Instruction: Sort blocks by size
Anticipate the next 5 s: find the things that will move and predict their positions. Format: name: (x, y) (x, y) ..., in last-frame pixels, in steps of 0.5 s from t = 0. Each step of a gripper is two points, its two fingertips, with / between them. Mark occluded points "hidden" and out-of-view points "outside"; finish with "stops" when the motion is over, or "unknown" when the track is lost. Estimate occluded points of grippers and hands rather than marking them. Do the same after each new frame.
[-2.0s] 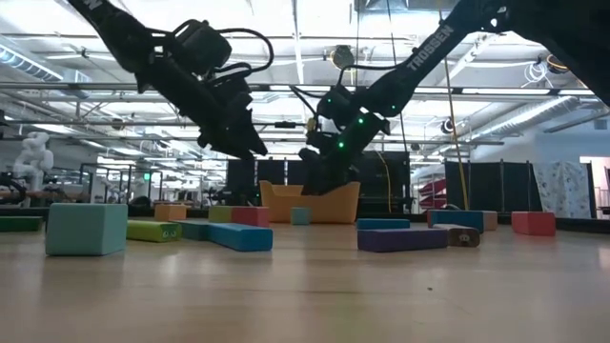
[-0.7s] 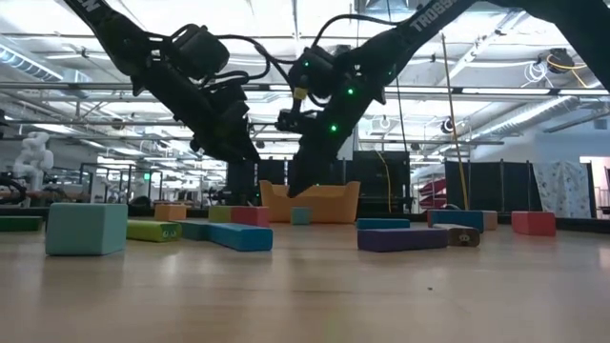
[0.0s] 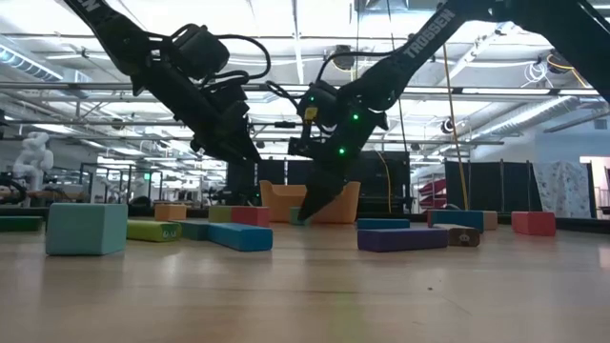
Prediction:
mint green cube: (299, 216) (292, 217) (288, 217) (285, 217) (281, 216) (283, 201) (284, 185) (293, 163) (303, 168) (308, 184) hidden
robot's right gripper: (299, 219)/(301, 214) (303, 228)/(303, 223) (303, 222)/(303, 217) (293, 211)/(298, 211) (273, 210)/(279, 210) (276, 223)/(280, 222) (281, 211)/(284, 212) (288, 156)/(292, 157) (302, 169)/(307, 170) (305, 194)/(311, 195) (301, 189)/(311, 190)

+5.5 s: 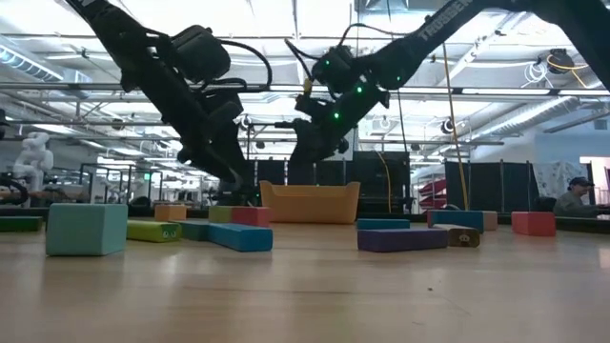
mint green cube: hidden hidden hidden hidden hidden hidden (292, 164) (294, 159) (296, 155) (298, 151) (307, 157)
olive green block: (231, 215) (231, 215) (230, 214) (227, 209) (213, 210) (198, 213) (182, 215) stops
robot's left gripper: (233, 181)/(247, 174) (237, 185)/(253, 181) (244, 208)/(262, 207) (249, 215)/(263, 213) (249, 218)/(257, 217) (285, 183)/(290, 175) (294, 170)/(297, 159) (296, 165)/(299, 154) (297, 164)/(300, 152) (301, 147)/(306, 130) (296, 133)/(300, 117)
robot's right gripper: (287, 165)/(296, 165) (304, 153)/(313, 153) (324, 133)/(332, 135) (322, 130)/(330, 133) (318, 127)/(326, 130) (324, 142)/(325, 137) (313, 155)/(305, 140) (298, 172)/(289, 150) (295, 165)/(291, 153) (299, 159)/(299, 150) (308, 160)/(310, 152)

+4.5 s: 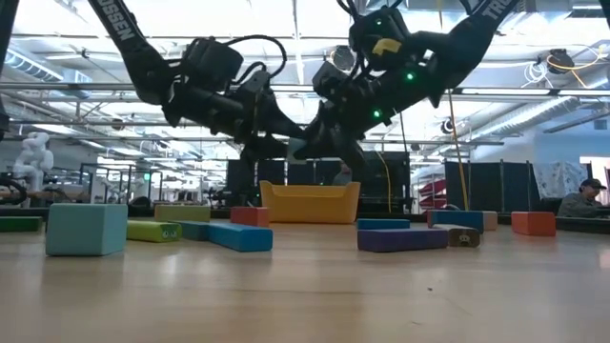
mint green cube: (298, 151) (307, 157) (316, 163) (316, 178) (314, 192) (313, 197) stops
red cube: (439, 219) (439, 219) (439, 219) (439, 219) (439, 219) (439, 219) (439, 219) (439, 219) (422, 207) (392, 186) (362, 165)
robot's left gripper: (301, 147)/(306, 130) (296, 133)/(300, 117) (296, 129)/(302, 114) (297, 129)/(301, 118) (295, 137)/(301, 129) (289, 153)/(295, 145) (283, 164)/(288, 157) (283, 163)/(288, 157) (285, 160)/(290, 154) (285, 161)/(290, 155) (272, 172)/(278, 169)
robot's right gripper: (299, 159)/(299, 150) (308, 160)/(310, 152) (314, 156)/(319, 155) (304, 191)/(309, 190) (305, 190)/(315, 189) (354, 166)/(359, 167) (415, 174)/(419, 175) (436, 209)/(440, 209) (437, 219)/(440, 218) (413, 205)/(415, 205) (361, 159)/(364, 160)

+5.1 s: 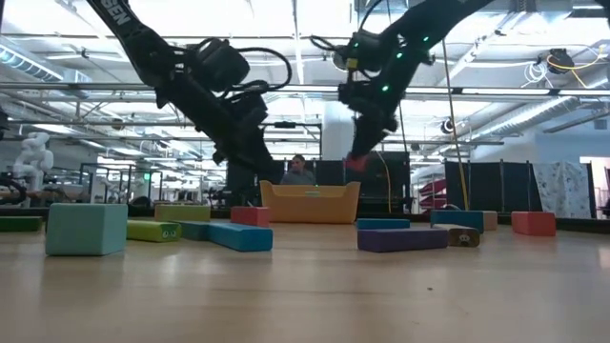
red cube: (356, 161) (340, 172) (323, 182) (314, 189) hidden hidden hidden hidden hidden hidden hidden
robot's left gripper: (268, 174)/(275, 171) (232, 151)/(239, 149) (212, 149)/(220, 148) (210, 152)/(218, 151) (206, 158)/(212, 156) (207, 157)/(212, 155) (208, 154)/(213, 153) (210, 147)/(211, 144) (174, 136)/(168, 121) (132, 157)/(117, 134) (109, 210)/(82, 200)
robot's right gripper: (352, 159)/(355, 159) (320, 174)/(324, 171) (318, 195)/(321, 193) (313, 192)/(317, 191) (314, 183)/(319, 181) (334, 154)/(337, 156) (374, 145)/(374, 149) (382, 147)/(382, 152) (355, 119)/(353, 126) (356, 138)/(354, 142) (357, 159)/(356, 162)

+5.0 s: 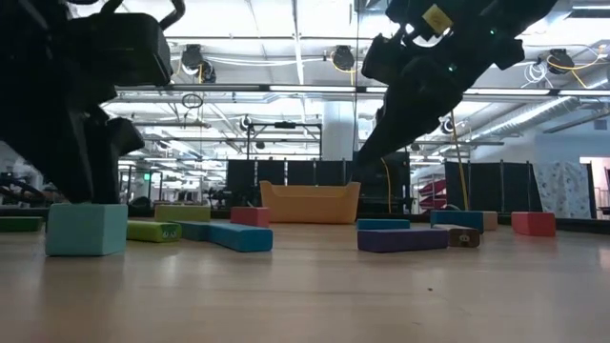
mint green cube: (87, 230) (107, 226) (142, 226) (160, 225) (170, 225) (172, 225) (172, 225) (184, 218) (244, 179) (285, 153) (294, 144)
robot's left gripper: (109, 210)/(82, 200) (121, 226)/(91, 216) (161, 237)/(143, 234) (171, 193)/(157, 189) (179, 209)/(158, 209) (181, 211)/(155, 221) (186, 231)/(154, 244) (195, 231)/(181, 237) (257, 193)/(253, 186) (294, 163)/(294, 148) (302, 155)/(301, 139)
robot's right gripper: (357, 159)/(356, 162) (355, 154)/(353, 158) (354, 154)/(353, 158) (351, 152)/(351, 155) (351, 152)/(351, 156) (351, 152)/(351, 156) (352, 152)/(352, 155) (350, 149)/(350, 152) (336, 132)/(326, 125) (306, 163)/(296, 139) (298, 158)/(292, 134)

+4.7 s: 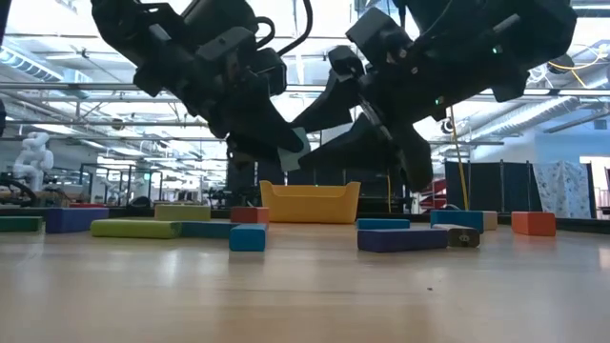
mint green cube: (292, 150) (296, 141) (296, 140) (308, 139) (317, 142) (316, 161) (314, 181) (314, 192) hidden hidden hidden
robot's left gripper: (297, 163)/(297, 148) (301, 156)/(301, 139) (301, 166)/(302, 129) (277, 157)/(279, 126) (249, 172)/(253, 154) (222, 186)/(225, 179) (209, 194)/(211, 194) (207, 193)/(211, 195) (175, 181)/(183, 184) (145, 148)/(166, 155) (148, 175)/(175, 183)
robot's right gripper: (300, 162)/(290, 133) (297, 155)/(293, 137) (295, 152)/(293, 140) (301, 135)/(303, 129) (315, 153)/(320, 153) (302, 168)/(307, 169) (305, 198)/(311, 198) (305, 195)/(316, 195) (299, 140)/(308, 144) (291, 135)/(299, 138) (292, 138)/(300, 141)

